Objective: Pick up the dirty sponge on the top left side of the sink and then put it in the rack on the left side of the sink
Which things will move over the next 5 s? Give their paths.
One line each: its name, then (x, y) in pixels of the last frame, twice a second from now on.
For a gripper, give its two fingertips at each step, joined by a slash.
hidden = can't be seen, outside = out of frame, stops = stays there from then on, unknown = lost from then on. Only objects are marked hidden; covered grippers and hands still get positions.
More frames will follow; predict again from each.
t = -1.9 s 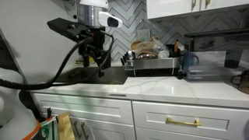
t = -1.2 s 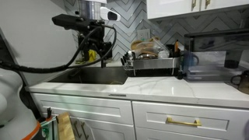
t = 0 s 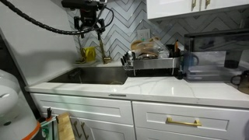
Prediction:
gripper: (99, 40)/(84, 39) (89, 42)/(74, 40) (68, 42)/(51, 39) (68, 42)/(52, 39) (61, 45)/(45, 41) (55, 49)/(41, 45) (57, 50)/(44, 46) (67, 53)/(57, 54) (67, 53)/(58, 54) (68, 53)/(60, 55) (69, 53)/(63, 56)

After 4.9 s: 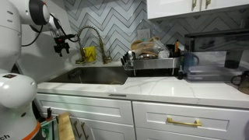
dirty olive-green sponge: (80, 61) (80, 61) (80, 61) (80, 61) (80, 61) (80, 61) (80, 61) (80, 61) (79, 60) (78, 59) (77, 57)
gripper: (69, 53)/(62, 56) (70, 53)/(64, 57) (72, 55)/(67, 58) (75, 56)/(71, 60) (77, 55)/(73, 61) (78, 55)/(74, 61) (79, 56)/(76, 61) (80, 58)/(78, 61) (79, 59)/(79, 60) (78, 59)/(78, 59) (77, 54)/(77, 54)

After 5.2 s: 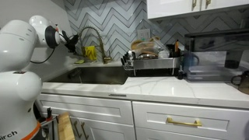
dirty olive-green sponge: (76, 56) (73, 53) (71, 54) (72, 55) (72, 56) (71, 58) (70, 60) (70, 62) (71, 64) (72, 66) (73, 68)
gripper: (76, 53)/(76, 53) (72, 51)/(72, 51) (69, 52)/(69, 52) (69, 52)/(69, 52) (70, 51)/(70, 51) (69, 53)/(69, 53) (67, 56)/(67, 56) (68, 57)/(68, 57) (68, 58)/(68, 58) (69, 61)/(69, 61) (70, 62)/(70, 62)

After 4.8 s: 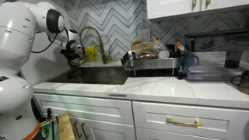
gripper: (70, 61)/(70, 61) (70, 63)/(70, 63) (71, 64)/(71, 64) (71, 63)/(71, 63) (71, 64)/(70, 64) (71, 65)/(71, 65) (70, 67)/(70, 67) (73, 67)/(73, 67) (74, 66)/(74, 66) (75, 67)/(73, 67) (77, 66)/(71, 63)

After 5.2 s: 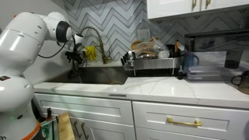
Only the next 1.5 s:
gripper: (78, 66)/(70, 63) (74, 61)/(65, 60) (74, 54)/(65, 55) (72, 48)/(65, 49)

